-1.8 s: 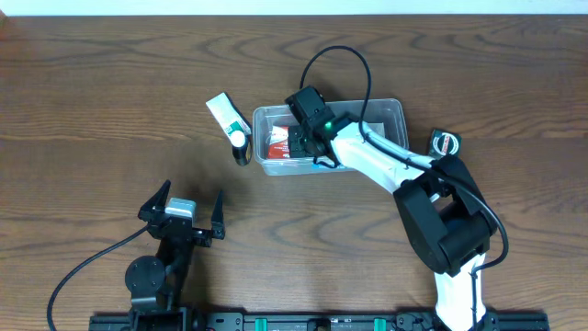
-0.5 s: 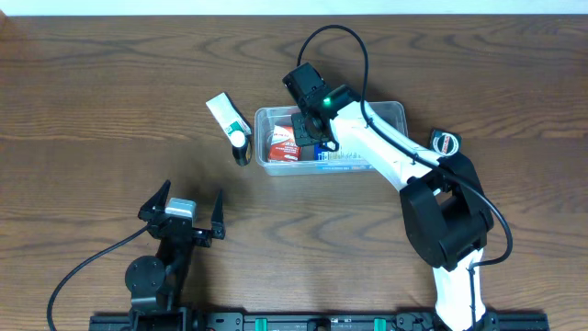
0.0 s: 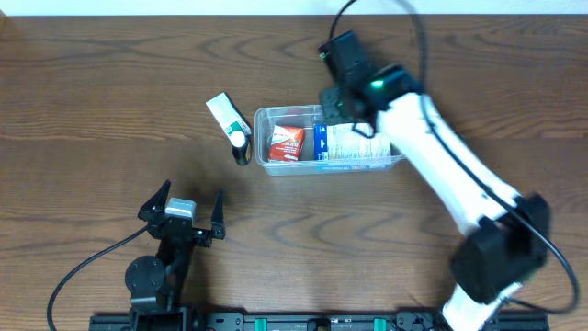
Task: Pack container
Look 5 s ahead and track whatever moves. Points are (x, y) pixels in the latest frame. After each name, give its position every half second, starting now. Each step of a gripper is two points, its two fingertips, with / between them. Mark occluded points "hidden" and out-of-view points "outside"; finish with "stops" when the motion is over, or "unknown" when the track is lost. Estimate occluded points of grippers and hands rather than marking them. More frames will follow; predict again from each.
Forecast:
robot's left gripper: (168, 183)/(218, 193) (168, 183)/(218, 193) (168, 183)/(218, 193) (168, 183)/(218, 193) (180, 186)/(228, 198) (170, 145)/(220, 151) (232, 121)/(233, 122) (279, 117)/(280, 117) (257, 119)/(258, 119) (273, 128)/(273, 128) (271, 139)/(272, 139)
robot's right gripper: (333, 105)/(358, 102) (444, 113)/(495, 122) (476, 140)/(523, 157) stops

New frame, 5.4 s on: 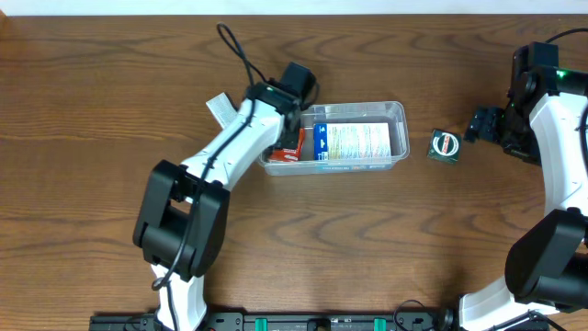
small red box: (287, 144) (287, 144) (287, 144) (287, 144) (289, 145) (299, 147) stops
robot's left gripper: (271, 138)/(272, 138) (291, 137)/(292, 137) (288, 130)/(289, 131) (281, 133)/(282, 133) (286, 137)/(286, 138) (297, 138)/(298, 138) (281, 133)/(282, 133) (280, 128)/(281, 128) (279, 138)/(280, 138) (280, 141)/(281, 142) (280, 144)/(281, 144)

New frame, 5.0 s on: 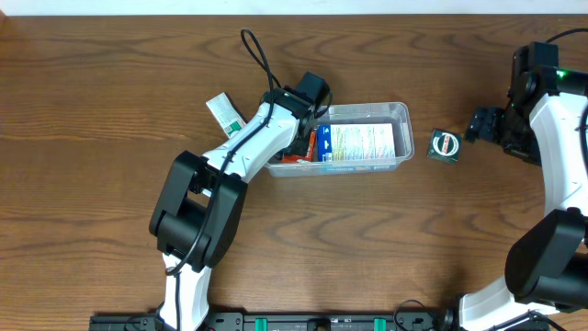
robot's left gripper: (280, 144)/(281, 144) (284, 148)/(284, 148) (288, 150)/(289, 150) (292, 123)/(293, 123) (167, 78)/(183, 69) (165, 81)/(192, 61) (195, 99)/(219, 84) (207, 106)/(232, 95) (207, 118)/(234, 105) (210, 124)/(235, 112) (213, 120)/(232, 111)

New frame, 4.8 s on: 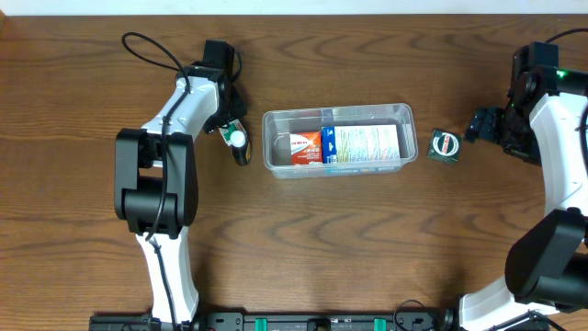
slim white and green box: (224, 119) (215, 120) (207, 121) (205, 122) (205, 96) (232, 52) (334, 73) (352, 91) (369, 108) (383, 123) (383, 125)
robot's left gripper: (213, 121)/(233, 111) (207, 120)/(225, 112) (197, 123)/(216, 114) (198, 126)/(213, 119) (187, 91)/(203, 86) (225, 41)/(245, 42) (347, 88)/(362, 102) (361, 124)/(366, 138) (369, 121)/(372, 136) (374, 122)/(377, 137) (372, 114)/(378, 154)

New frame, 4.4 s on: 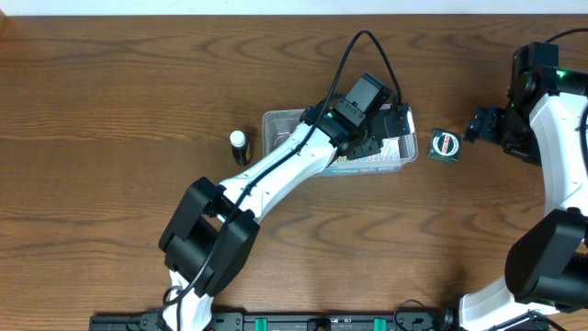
small red box: hidden hidden hidden (309, 163) (309, 163) (309, 163) (307, 159) (304, 150) stops
slim white and green box: (383, 122) (383, 124) (383, 127) (378, 134) (369, 143) stops
robot's left gripper: (373, 121)/(377, 137) (373, 118)/(378, 151) (376, 111)/(382, 150) (373, 127)/(373, 128) (294, 145)/(295, 145) (284, 185)/(285, 185) (289, 189)/(290, 189) (280, 176)/(281, 176) (285, 163)/(286, 163) (151, 151)/(201, 127) (144, 160)/(193, 134)
robot's right gripper: (475, 140)/(522, 158) (475, 140)/(522, 158) (475, 140)/(522, 158) (475, 140)/(522, 158) (475, 140)/(522, 158) (475, 140)/(522, 158) (475, 140)/(522, 158) (475, 140)/(522, 158) (475, 140)/(522, 158) (476, 137)/(523, 154) (459, 123)/(481, 132)

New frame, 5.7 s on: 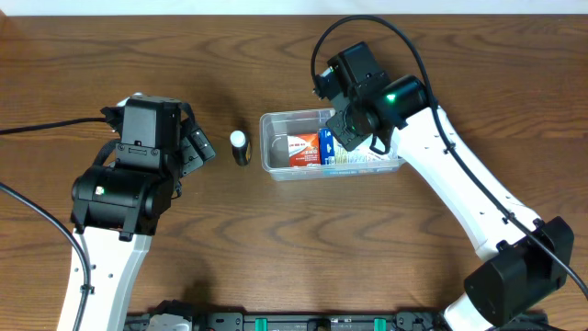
robot's right gripper: (348, 122)/(348, 122) (360, 147)/(360, 147) (369, 152)/(369, 152) (366, 155)/(366, 155) (367, 154)/(367, 154) (370, 153)/(370, 153) (369, 144)/(369, 144) (369, 148)/(369, 148) (374, 109)/(375, 108) (463, 111)/(505, 121) (438, 133)/(479, 147)

